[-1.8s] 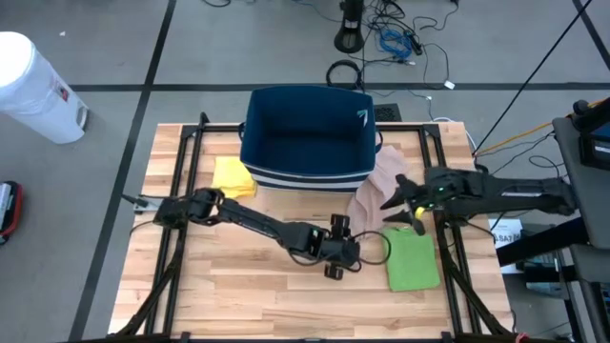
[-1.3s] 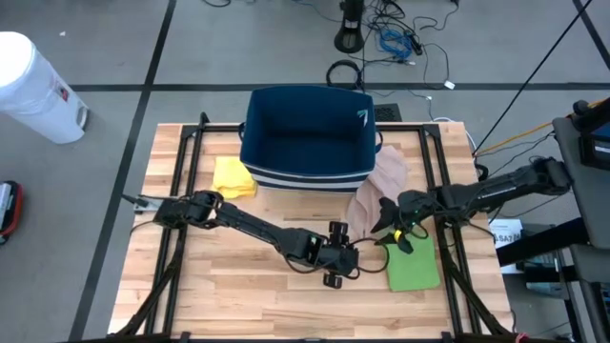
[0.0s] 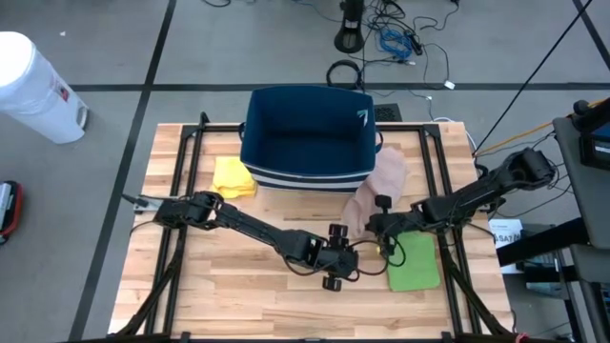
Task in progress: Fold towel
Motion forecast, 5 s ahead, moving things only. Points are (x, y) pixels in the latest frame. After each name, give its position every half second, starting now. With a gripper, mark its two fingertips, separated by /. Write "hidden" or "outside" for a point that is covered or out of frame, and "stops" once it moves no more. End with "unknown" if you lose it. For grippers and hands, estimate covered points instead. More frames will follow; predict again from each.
pink towel: (376, 193) (376, 207) (378, 221) (379, 233) (381, 250) (399, 294) (382, 294) (366, 282) (360, 274) stops
robot's left gripper: (352, 249)/(350, 264) (349, 238)/(348, 252) (340, 211)/(340, 224) (339, 205)/(340, 218) (336, 229)/(336, 245) (332, 235)/(332, 250) (330, 231)/(330, 247) (307, 231)/(308, 246) (309, 244)/(309, 259) (309, 251)/(308, 265) (303, 264)/(301, 278)
robot's right gripper: (363, 228)/(363, 228) (369, 234)/(369, 234) (383, 239)/(383, 239) (393, 255)/(393, 255) (396, 265)/(396, 265) (430, 292)/(430, 292) (370, 265)/(370, 265) (341, 243)/(336, 236) (350, 220)/(347, 208) (348, 258)/(342, 246) (339, 273)/(332, 262)

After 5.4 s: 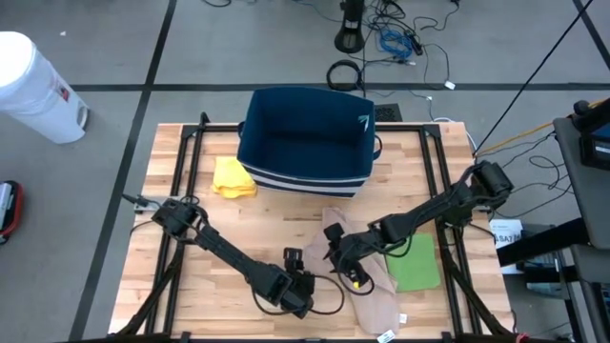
robot's left gripper: (304, 265)/(303, 279) (305, 262)/(305, 273) (306, 259)/(306, 266) (305, 263)/(305, 263) (302, 260)/(302, 260) (298, 256)/(298, 256) (299, 254)/(299, 254) stops
robot's right gripper: (330, 271)/(324, 260) (318, 259)/(314, 247) (311, 253)/(306, 242) (309, 248)/(305, 238) (313, 244)/(312, 243) (321, 256)/(321, 256) (329, 262)/(329, 262) (316, 261)/(316, 261) (310, 245)/(309, 244) (321, 241)/(316, 230) (332, 267)/(328, 258)

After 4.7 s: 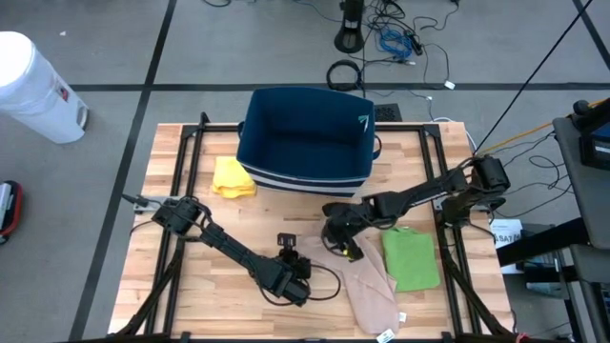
robot's right gripper: (327, 248)/(322, 238) (331, 268)/(328, 260) (325, 263)/(322, 255) (321, 263)/(319, 255) (322, 262)/(321, 260) (324, 267)/(323, 265) (323, 266)/(322, 263) (321, 267)/(320, 264) (320, 274)/(317, 267) (313, 271)/(311, 264) (312, 274)/(310, 266)

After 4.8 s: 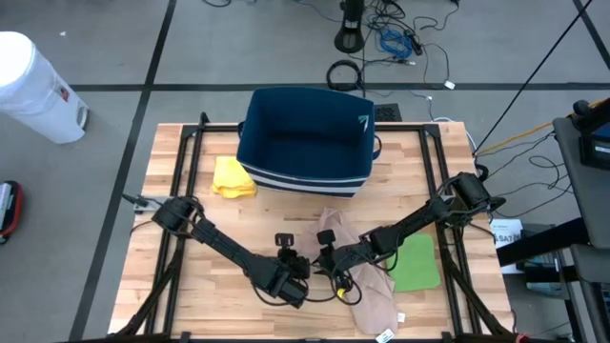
robot's left gripper: (298, 252)/(298, 254) (286, 246)/(287, 250) (291, 243)/(292, 248) (291, 243)/(293, 248) (292, 245)/(293, 250) stops
robot's right gripper: (314, 271)/(311, 264) (311, 275)/(308, 265) (303, 268)/(301, 259) (303, 269)/(300, 259) (297, 270)/(294, 263) (300, 265)/(299, 260) (299, 261)/(299, 261) (299, 252)/(299, 252) (296, 251)/(296, 251) (292, 252)/(292, 250) (295, 249)/(292, 239)

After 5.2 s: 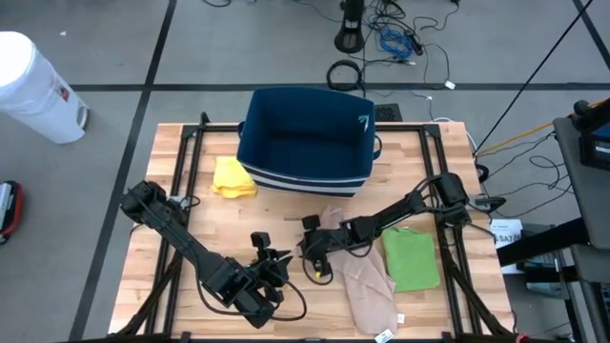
pink towel: (354, 271) (354, 271) (354, 278) (355, 288) (355, 298) (352, 294) (352, 286) (354, 284) (351, 276) stops
robot's left gripper: (291, 250)/(292, 255) (291, 248)/(292, 253) (291, 248)/(292, 253) (291, 248)/(292, 253) (292, 243)/(294, 248) (303, 253)/(304, 258) (307, 266)/(308, 272) (306, 285)/(305, 291) (309, 271)/(309, 277) (307, 255)/(307, 261) (306, 252)/(307, 265)
robot's right gripper: (299, 255)/(297, 245) (298, 261)/(296, 252) (297, 249)/(296, 243) (300, 252)/(299, 252) (326, 280)/(326, 280) (348, 261)/(348, 261) (339, 249)/(339, 249) stops

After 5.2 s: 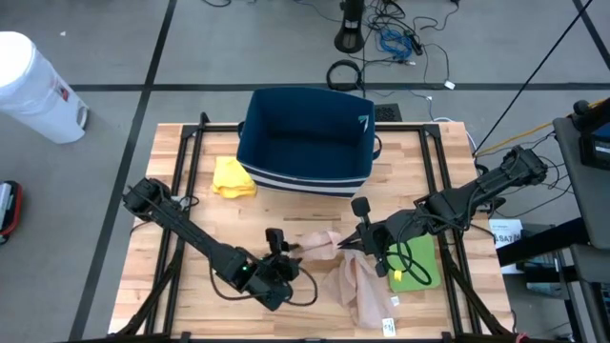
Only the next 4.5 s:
pink towel: (351, 277) (351, 277) (346, 267) (340, 256) (348, 249) (344, 255) (346, 226) (341, 231) (330, 263) (323, 250)
robot's left gripper: (301, 246)/(303, 259) (298, 246)/(299, 256) (302, 249)/(302, 250) (302, 230)/(302, 230) (301, 227)/(301, 227) (304, 234)/(304, 234) (308, 199)/(308, 199) (302, 222)/(302, 222) (299, 239)/(299, 239) (309, 195)/(309, 196)
robot's right gripper: (339, 245)/(339, 245) (339, 245)/(339, 245) (340, 250)/(340, 250) (371, 251)/(371, 251) (410, 248)/(410, 248) (410, 256)/(410, 256) (385, 220)/(385, 220) (399, 238)/(399, 238) (395, 249)/(395, 249) (354, 216)/(354, 216)

